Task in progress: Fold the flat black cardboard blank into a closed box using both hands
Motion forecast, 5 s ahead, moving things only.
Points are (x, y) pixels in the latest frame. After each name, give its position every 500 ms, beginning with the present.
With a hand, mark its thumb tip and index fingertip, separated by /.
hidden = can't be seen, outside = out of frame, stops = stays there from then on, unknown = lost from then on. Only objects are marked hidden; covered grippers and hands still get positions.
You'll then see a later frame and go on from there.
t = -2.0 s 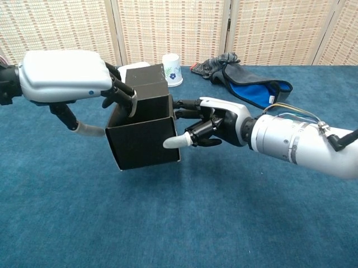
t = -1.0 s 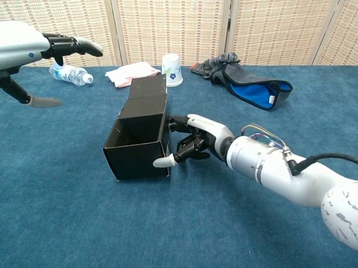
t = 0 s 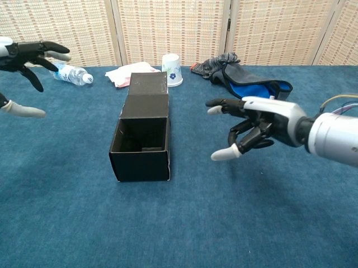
black cardboard box: (142, 134) (142, 134) (142, 134) (142, 134) (143, 134) (145, 133) (145, 132) (141, 118) (144, 110) (152, 109) (153, 100)
left robot hand: (45, 114)/(69, 51) (72, 153)/(92, 96) (96, 167)/(110, 115) (111, 167)/(121, 118) (121, 169)/(127, 122) (126, 168)/(131, 122) (128, 162)/(131, 119) (118, 148)/(124, 104) (117, 144)/(125, 94) (125, 151)/(134, 98) (129, 156)/(139, 105)
right robot hand: (211, 157)/(206, 104) (247, 106)/(241, 51) (264, 85)/(258, 28) (270, 86)/(264, 29) (275, 88)/(270, 32) (278, 90)/(274, 35) (276, 92)/(273, 39) (256, 86)/(256, 54) (214, 65)/(214, 64) (182, 42)/(178, 56) (171, 24)/(161, 41)

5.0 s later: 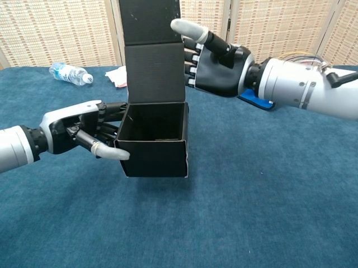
black cardboard box: (153, 100) (152, 103) (149, 115) (151, 123) (153, 132) (156, 138) (152, 144) (152, 146) (152, 146) (151, 145) (151, 142)
left robot hand: (129, 156)/(139, 105) (132, 155)/(140, 106) (131, 156)/(138, 109) (133, 159)/(139, 113) (134, 162)/(140, 116) (138, 161)/(142, 118) (135, 159)/(137, 119) (134, 160)/(136, 119) (134, 159)/(135, 118) (132, 157)/(132, 117) (127, 153)/(128, 114)
right robot hand: (171, 24)/(161, 41) (161, 37)/(150, 40) (162, 73)/(141, 54) (161, 86)/(136, 59) (151, 85)/(130, 58) (136, 96)/(122, 64) (133, 101)/(122, 65) (142, 120)/(124, 72) (152, 140)/(128, 86) (160, 153)/(132, 96) (168, 151)/(142, 106)

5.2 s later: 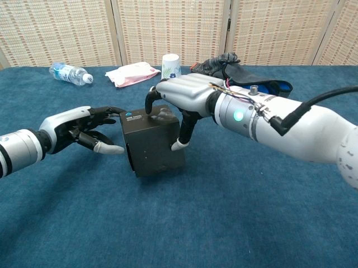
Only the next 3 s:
black cardboard box: (152, 140) (151, 140) (148, 139) (145, 138) stops
left robot hand: (124, 150)/(126, 112) (114, 146)/(117, 109) (102, 141)/(106, 106) (98, 138)/(102, 102) (92, 130)/(96, 91) (59, 116)/(62, 69) outside
right robot hand: (172, 149)/(148, 113) (180, 145)/(156, 116) (172, 144)/(152, 118) (169, 142)/(149, 116) (171, 133)/(144, 88) (242, 98)/(221, 54) outside

